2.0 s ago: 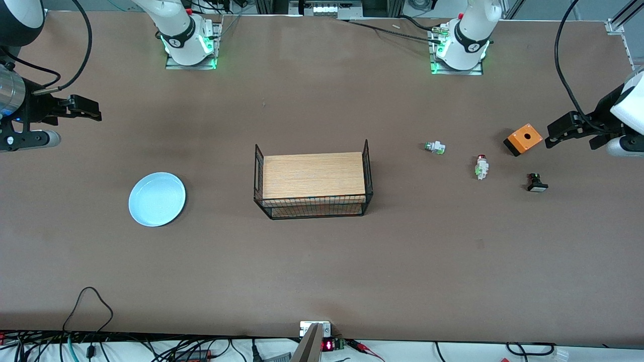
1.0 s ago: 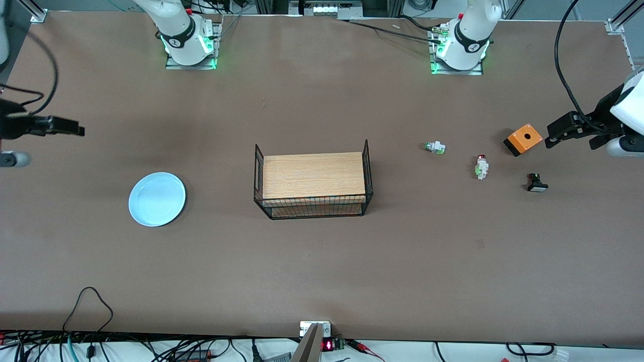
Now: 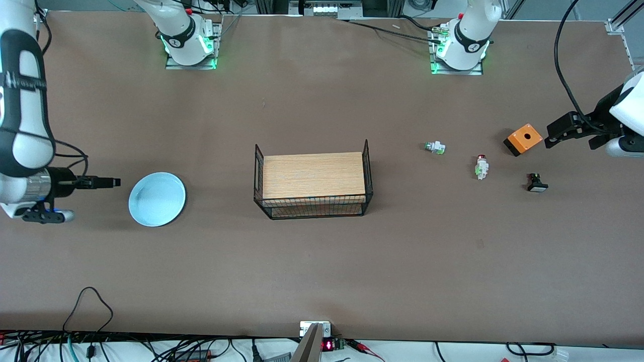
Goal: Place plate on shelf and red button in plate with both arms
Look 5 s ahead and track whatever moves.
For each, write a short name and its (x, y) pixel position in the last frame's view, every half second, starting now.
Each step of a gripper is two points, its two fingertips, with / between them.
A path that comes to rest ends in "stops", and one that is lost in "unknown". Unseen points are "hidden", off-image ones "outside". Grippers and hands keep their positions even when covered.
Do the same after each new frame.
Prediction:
light blue plate: (157, 199) (157, 199) (157, 199) (157, 198) (159, 195) (160, 191) (148, 180) (152, 163) (172, 146) (191, 129) (234, 135)
robot's left gripper: (547, 145)/(588, 146) (547, 145)/(588, 146) (547, 145)/(588, 146) (546, 145)/(587, 146) (534, 144)/(573, 144) (510, 158)/(544, 159) (500, 163)/(532, 164) (488, 164)/(517, 165) (480, 165)/(508, 165) (472, 164)/(498, 165) (468, 167)/(492, 169)
robot's right gripper: (93, 181)/(118, 182) (109, 195)/(132, 194) (118, 205)/(140, 201) (121, 205)/(139, 201) (125, 202)/(134, 201) (134, 193)/(134, 192) (125, 183)/(126, 183) (102, 159)/(103, 159) (99, 139)/(100, 139) (146, 118)/(147, 118) (201, 123)/(202, 123)

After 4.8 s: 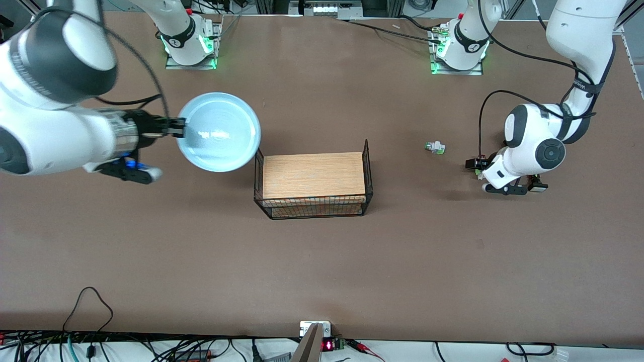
light blue plate: (218, 132) (261, 141) (292, 150) (301, 155) (310, 163) (316, 167) stops
red button with white body: (482, 167) (482, 167) (483, 167) (488, 171) (515, 175) (518, 174) hidden hidden hidden hidden hidden
robot's left gripper: (469, 167)/(494, 169) (469, 167)/(491, 169) (474, 168)/(483, 168) (483, 172)/(493, 172) (508, 174)/(519, 175) (509, 170)/(521, 172) (484, 160)/(497, 163) (431, 137)/(443, 140) (390, 123)/(403, 126) (360, 133)/(373, 136) (335, 139)/(346, 141)
robot's right gripper: (181, 121)/(182, 121) (226, 128)/(227, 128) (261, 138)/(262, 138) (270, 143)/(271, 144) (281, 151)/(281, 152) (286, 158)/(287, 158) (278, 160)/(291, 163) (270, 164)/(297, 173) (206, 158)/(237, 158) (109, 150)/(146, 149) (82, 138)/(124, 135)

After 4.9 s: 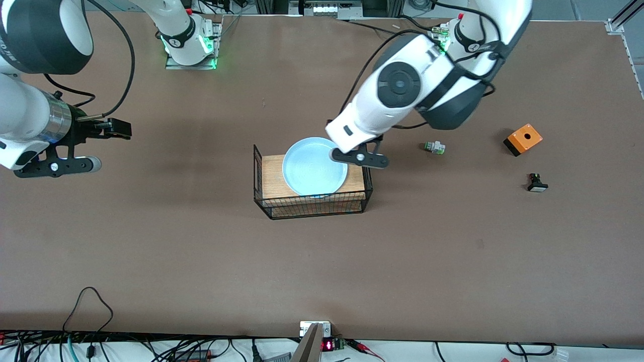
robot's left gripper: (340, 139)/(351, 141) (324, 142)/(335, 144) (312, 155)/(323, 157) (312, 158)/(323, 159) (306, 159)/(329, 162) (319, 150)/(353, 153) (416, 155)/(455, 151) (539, 165)/(580, 160) (552, 155)/(594, 155) (544, 147)/(584, 148) (545, 141)/(585, 142)
robot's right gripper: (86, 138)/(126, 135) (74, 130)/(117, 128) (68, 125)/(109, 123) (69, 103)/(109, 102) (59, 94)/(98, 95) (61, 96)/(99, 97) (54, 103)/(93, 103) (46, 98)/(85, 99) (50, 110)/(88, 110) (41, 111)/(81, 111) (41, 112)/(81, 113)

